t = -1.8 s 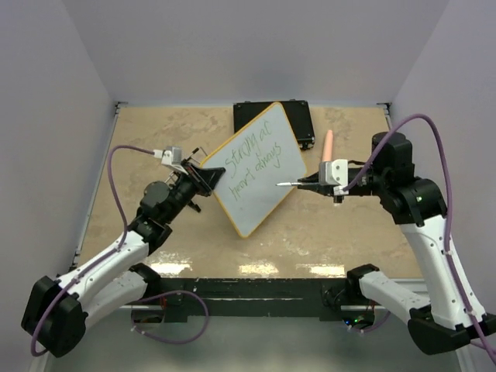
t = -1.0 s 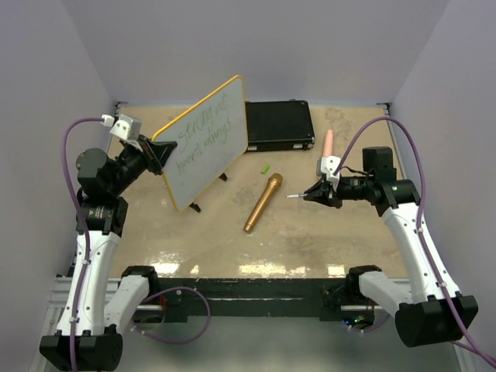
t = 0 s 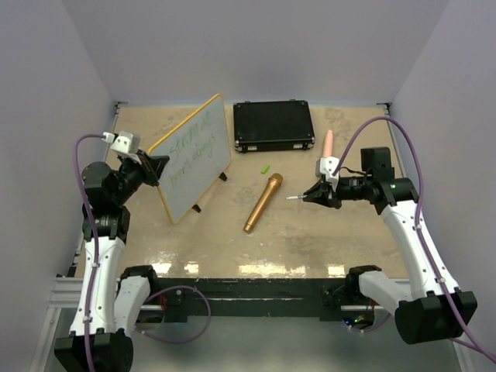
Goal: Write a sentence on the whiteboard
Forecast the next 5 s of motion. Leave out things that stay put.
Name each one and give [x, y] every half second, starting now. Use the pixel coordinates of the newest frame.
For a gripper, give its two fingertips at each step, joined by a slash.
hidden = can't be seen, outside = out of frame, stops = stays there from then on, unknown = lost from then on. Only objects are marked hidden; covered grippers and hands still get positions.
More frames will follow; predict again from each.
yellow-framed whiteboard: [191, 157] [196, 155] [199, 154] [197, 153] [194, 151] [189, 152] [183, 154] [180, 156] stops
robot's left gripper: [165, 155]/[166, 156] [167, 156]/[168, 156] [170, 159]/[171, 160] [168, 161]/[169, 161] [157, 158]/[162, 159] [145, 160]/[156, 161] [138, 162]/[152, 162] [128, 167]/[149, 168] [117, 174]/[143, 175] [116, 174]/[144, 176] [106, 171]/[138, 170]

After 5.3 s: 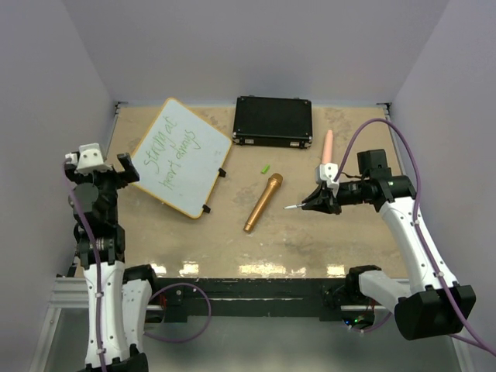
white marker pen: [301, 205] [307, 196] [316, 188] [318, 188] [318, 188] [318, 189] [317, 189] [311, 190] [297, 191] [291, 196] [290, 197]
green marker cap: [265, 169] [265, 169] [265, 169] [265, 169] [265, 169] [265, 169] hidden hidden [263, 199] [268, 202] [269, 202]
robot's left gripper: [92, 160]/[127, 153] [212, 155]/[229, 161] [257, 161]/[267, 166] [260, 158]/[265, 161] [263, 165]/[268, 168] [264, 168]/[267, 170] [260, 172]/[263, 175] [251, 163]/[253, 166] [263, 201]/[263, 205] [268, 200]/[268, 204] [268, 200]/[269, 203]
robot's right gripper: [303, 205]/[303, 203] [307, 196]/[307, 194] [317, 188]/[318, 186] [318, 188]/[318, 186] [318, 189]/[319, 187] [318, 189]/[319, 187] [318, 190]/[319, 188] [306, 193]/[306, 191] [297, 193]/[297, 191] [293, 196]/[293, 194] [291, 197]/[290, 195]

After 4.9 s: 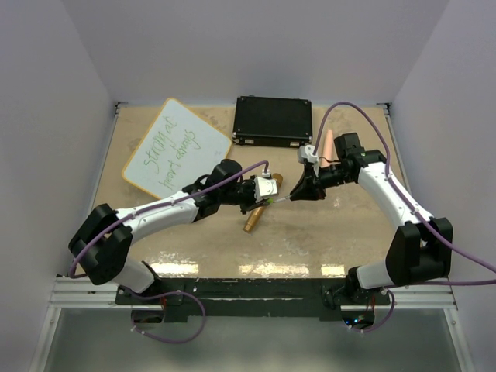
robot's left gripper: [268, 200]/[269, 204] [269, 200]/[270, 203] [269, 200]/[269, 204] [269, 201]/[270, 205] [270, 202]/[270, 206] [270, 201]/[270, 205] [270, 198]/[271, 202] [271, 197]/[272, 201] [277, 197]/[277, 199] [294, 179]/[294, 179] [254, 176]/[260, 194]

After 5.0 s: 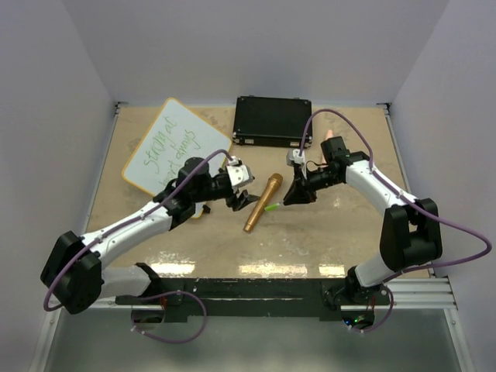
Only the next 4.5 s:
white marker pen: [284, 203] [286, 205] [288, 205] [290, 204] [294, 203] [299, 199] [301, 195] [312, 213] [313, 217] [313, 218]
green marker cap: [271, 207] [273, 209] [275, 210] [277, 209] [284, 208] [289, 203] [289, 199] [297, 212] stops
robot's left gripper: [255, 179]/[261, 198] [269, 202]/[271, 220] [272, 213]/[272, 214] [276, 212]/[276, 214] [282, 211]/[282, 212] [288, 205]/[289, 207] [245, 154]/[259, 179] [216, 185]/[234, 206] [194, 145]/[221, 162] [186, 147]/[215, 163]
robot's right gripper: [284, 202]/[284, 201] [285, 204]/[285, 202] [286, 206]/[286, 205] [287, 205]/[287, 203] [291, 204]/[290, 202] [296, 199]/[296, 197] [298, 194]/[299, 190] [308, 189]/[317, 175] [327, 161]/[351, 138] [357, 131]/[395, 123]

